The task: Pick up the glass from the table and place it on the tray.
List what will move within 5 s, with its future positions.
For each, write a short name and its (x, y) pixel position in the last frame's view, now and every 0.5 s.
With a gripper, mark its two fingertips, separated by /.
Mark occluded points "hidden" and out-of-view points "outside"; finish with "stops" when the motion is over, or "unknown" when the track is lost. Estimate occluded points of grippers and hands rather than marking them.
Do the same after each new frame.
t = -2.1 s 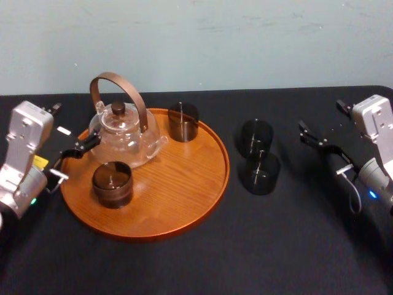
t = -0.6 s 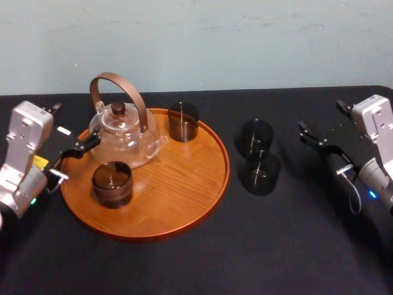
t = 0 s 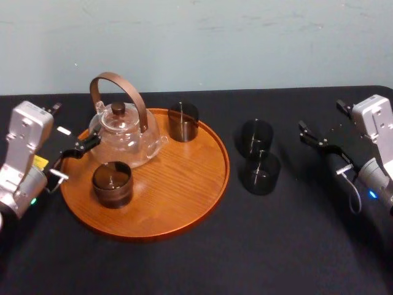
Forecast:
robot's right gripper: (303, 119)/(338, 101) (302, 119)/(338, 102) (289, 136)/(323, 117) (271, 160)/(304, 138) (263, 173)/(295, 151) (259, 180)/(290, 159) (259, 183)/(288, 162) (255, 177)/(284, 158) (249, 173)/(277, 156) stops

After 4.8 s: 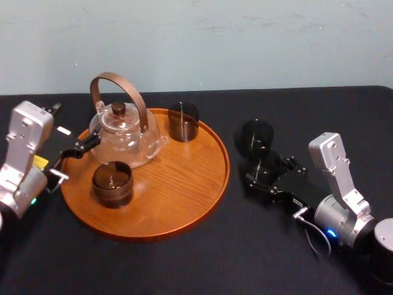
smoky glass cup: (261, 170) (260, 170) (260, 169) (259, 166) (254, 163) (229, 165) (204, 167) (182, 169) (176, 174) (170, 178) (170, 183)
robot's right gripper: (248, 173)/(276, 156) (245, 173)/(273, 156) (245, 172)/(272, 155) (246, 171)/(271, 156) (242, 165)/(267, 148) (210, 165)/(234, 144) (178, 171)/(202, 149) (167, 174)/(190, 152) (160, 178)/(183, 156) (155, 184)/(177, 162) (154, 188)/(176, 166)

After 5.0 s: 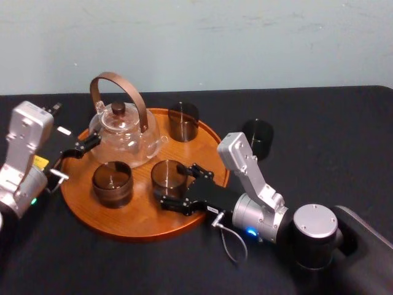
robot's right gripper: (154, 188)/(176, 166) (154, 189)/(178, 165) (158, 183)/(183, 159) (175, 175)/(202, 149) (210, 181)/(237, 157) (243, 179)/(272, 160) (263, 164)/(293, 149) (264, 154)/(294, 140) (256, 145)/(285, 132) (248, 137)/(276, 124) (242, 134)/(269, 121)

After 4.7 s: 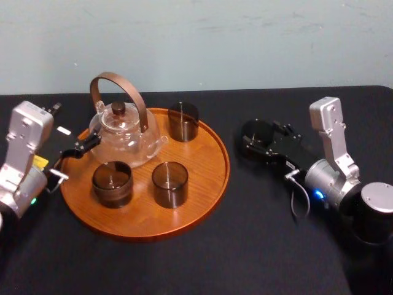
smoky glass cup: (256, 140) (255, 140) (255, 140) (254, 140) (254, 139) (253, 138) (246, 132) (240, 127) (231, 128) (220, 133) (213, 136)
robot's right gripper: (245, 135)/(274, 122) (241, 135)/(268, 122) (240, 136)/(268, 123) (242, 135)/(267, 123) (242, 135)/(267, 123) (242, 133)/(267, 121) (238, 125)/(263, 112) (227, 124)/(252, 108) (218, 125)/(243, 108) (205, 133)/(230, 114) (198, 136)/(221, 119)

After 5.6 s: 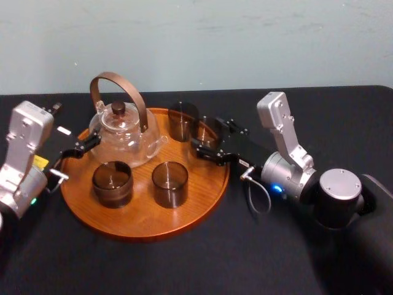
smoky glass cup: (206, 138) (202, 141) (201, 144) (200, 146) stops
robot's right gripper: (192, 137)/(215, 119) (189, 140)/(211, 122) (187, 143)/(210, 125) (187, 146)/(209, 129) (187, 147)/(210, 129) (187, 146)/(212, 127) (189, 138)/(214, 118) (198, 125)/(224, 104) (234, 115)/(264, 96) (271, 115)/(302, 100) (274, 115)/(306, 101)

